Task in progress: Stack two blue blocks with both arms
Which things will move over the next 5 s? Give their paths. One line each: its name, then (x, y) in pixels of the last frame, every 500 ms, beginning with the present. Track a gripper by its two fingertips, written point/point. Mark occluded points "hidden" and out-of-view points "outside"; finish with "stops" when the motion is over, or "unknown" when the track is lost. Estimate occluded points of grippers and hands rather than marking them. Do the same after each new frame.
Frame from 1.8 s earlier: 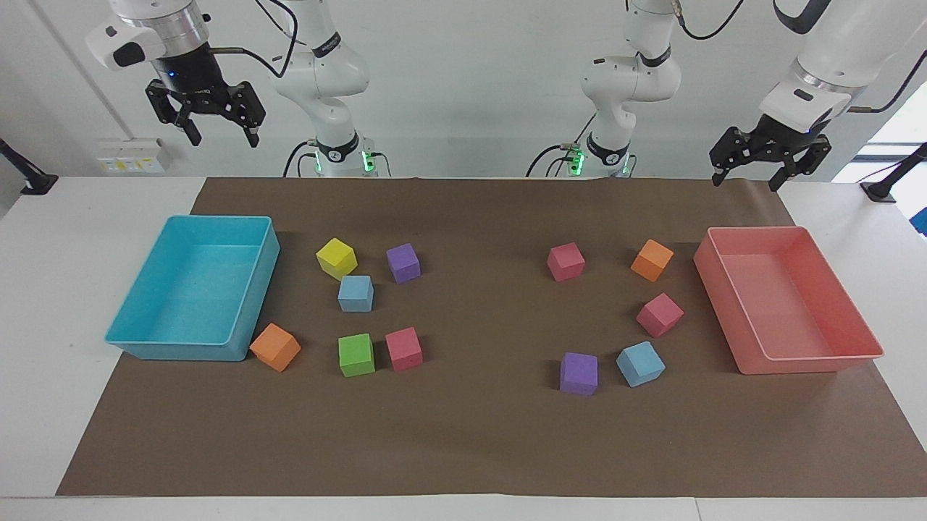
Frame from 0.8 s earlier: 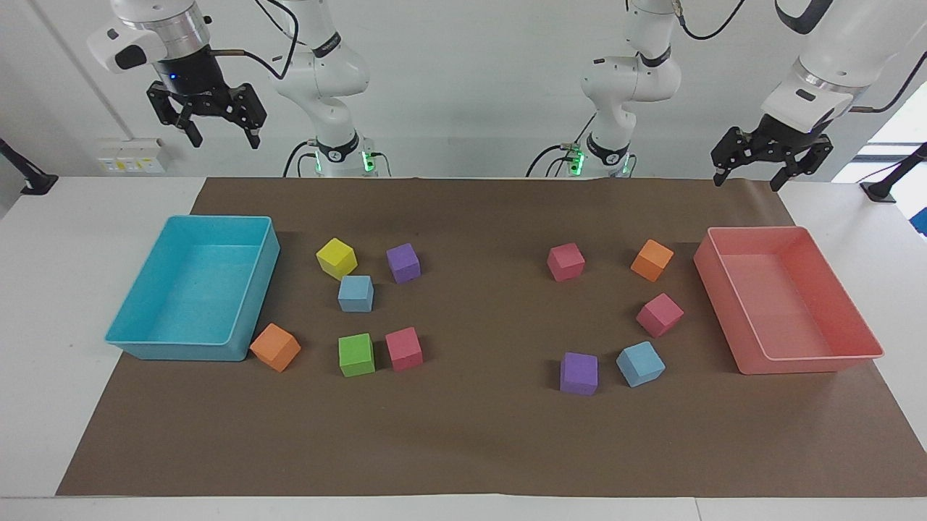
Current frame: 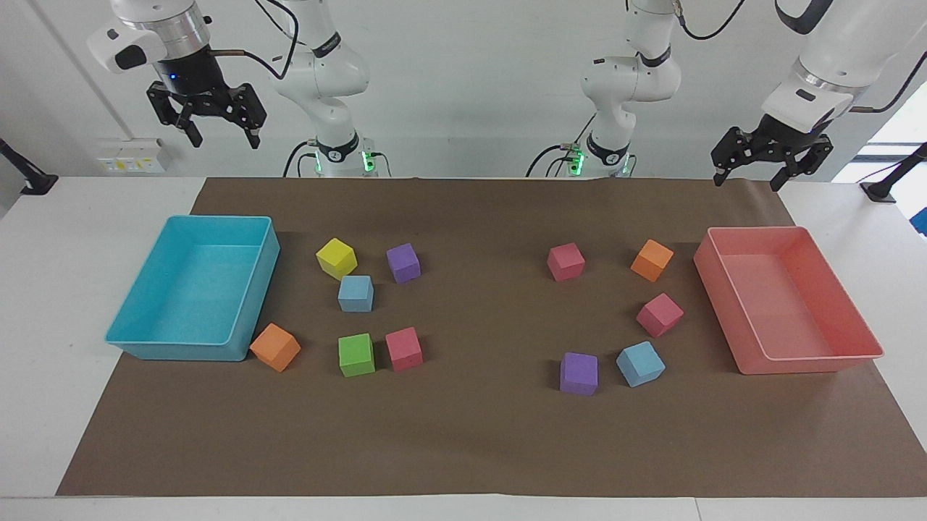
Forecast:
robot's right gripper: (200, 143)/(254, 145) (200, 143)/(254, 145) (200, 143)/(254, 145) (200, 143)/(254, 145) (200, 143)/(254, 145) (203, 141)/(257, 143) (239, 195)/(290, 194) (286, 248)/(333, 247) (308, 271)/(351, 270) (326, 282)/(367, 280) (333, 290)/(372, 286)

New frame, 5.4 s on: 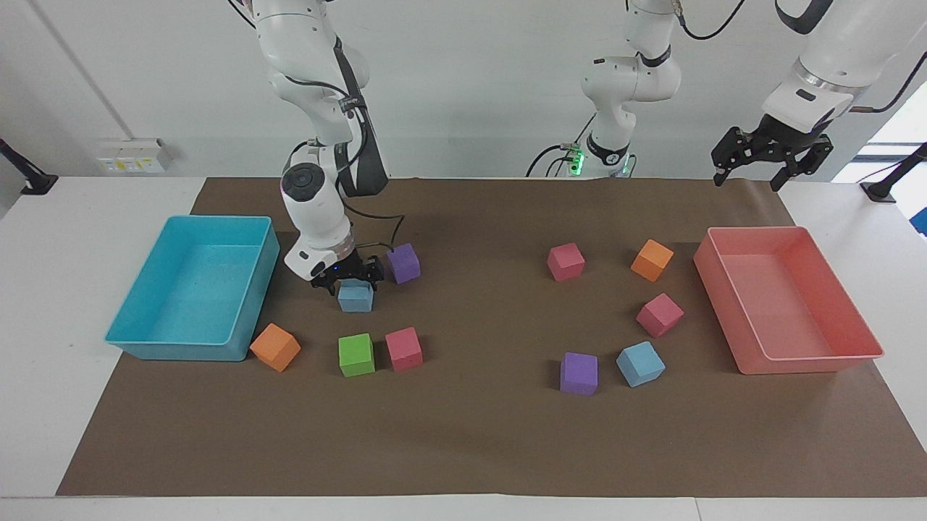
blue block: (356, 294) (356, 294) (353, 294) (350, 289) (361, 275) (397, 266) (446, 274) (480, 284) (490, 291) stops
robot's right gripper: (334, 293)/(373, 289) (335, 295)/(373, 290) (343, 296)/(368, 294) (339, 289)/(365, 287) (345, 275)/(372, 273) (383, 264)/(411, 264) (434, 272)/(461, 275) (467, 284)/(493, 285) (477, 291)/(503, 291) (475, 295)/(500, 294) (474, 300)/(499, 298)

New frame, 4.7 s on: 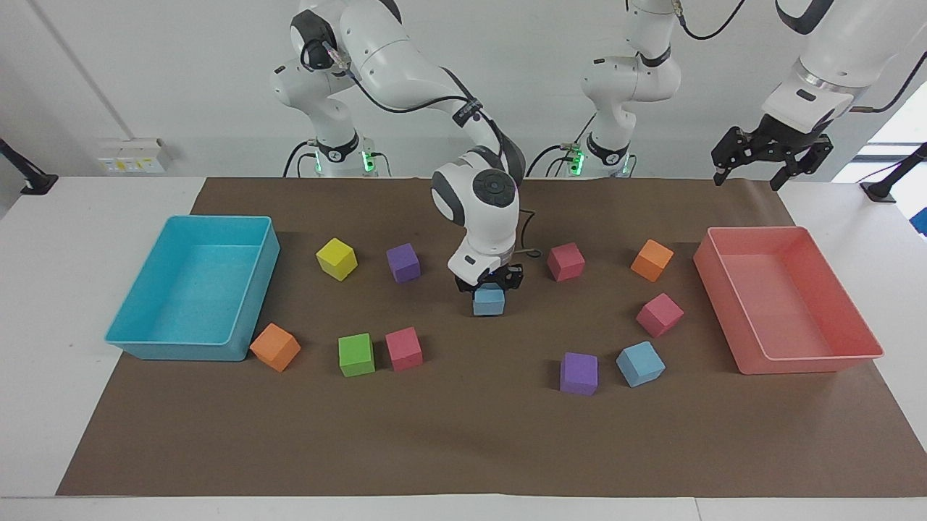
robot's left gripper: (722, 182)/(775, 186) (722, 182)/(775, 186) (722, 188)/(774, 192) (724, 236)/(776, 237) (702, 297)/(750, 293) (674, 340)/(719, 335) (652, 359)/(694, 352) (628, 370)/(667, 362) (616, 375)/(654, 366) (625, 376)/(661, 367) (633, 376)/(657, 371)
robot's right gripper: (474, 299)/(499, 298) (473, 300)/(497, 298) (466, 298)/(505, 297) (440, 289)/(483, 289) (422, 282)/(457, 278) (444, 283)/(447, 283) (441, 288)/(441, 288) (439, 290)/(439, 290) (440, 293)/(441, 293) (445, 296)/(445, 296) (448, 296)/(448, 296)

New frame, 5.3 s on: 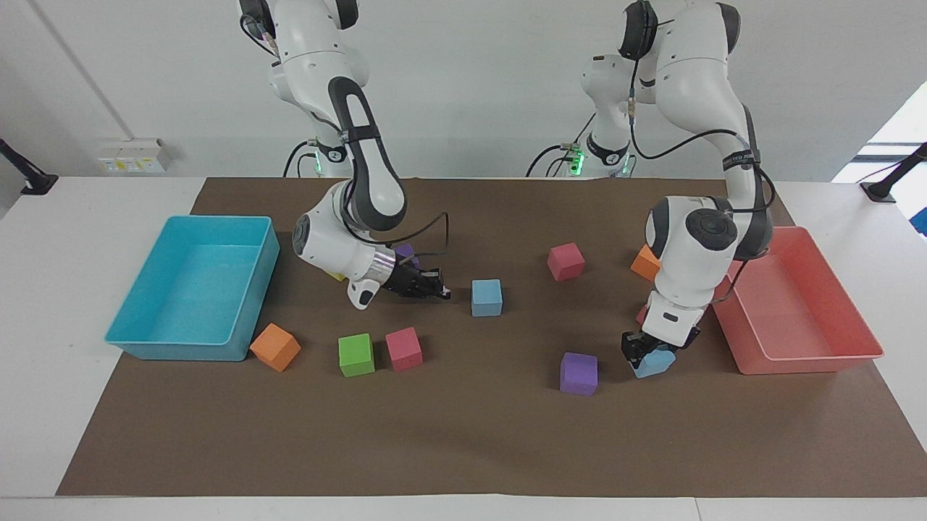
blue block: (650, 356) (596, 327) (517, 297) (493, 286) stops
robot's left gripper: (637, 365)/(662, 359) (581, 334)/(608, 332) (501, 304)/(528, 305) (475, 291)/(500, 290) stops

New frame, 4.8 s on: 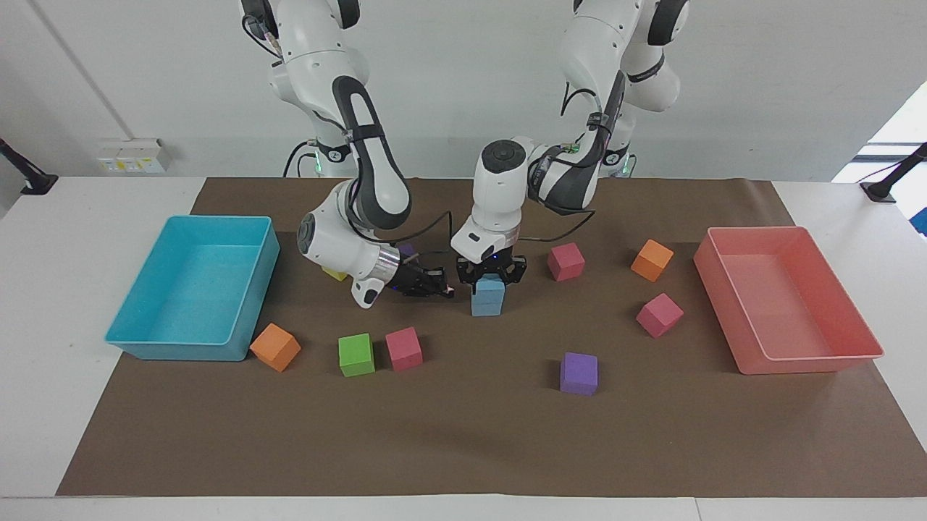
robot's left gripper: (475, 294)/(500, 293) (473, 293)/(501, 293) (472, 278)/(513, 277) (517, 254)/(561, 251) (568, 245)/(611, 244) (633, 256)/(679, 256) (706, 216)/(757, 215) (723, 194)/(774, 195) stops
robot's right gripper: (451, 296)/(451, 296) (451, 296)/(451, 296) (451, 296)/(451, 296) (451, 296)/(451, 296) (444, 298)/(445, 298) (410, 299)/(430, 291) (355, 301)/(398, 289) (303, 289)/(352, 282) (244, 233)/(297, 232) (208, 180)/(261, 182) (199, 142)/(252, 143)

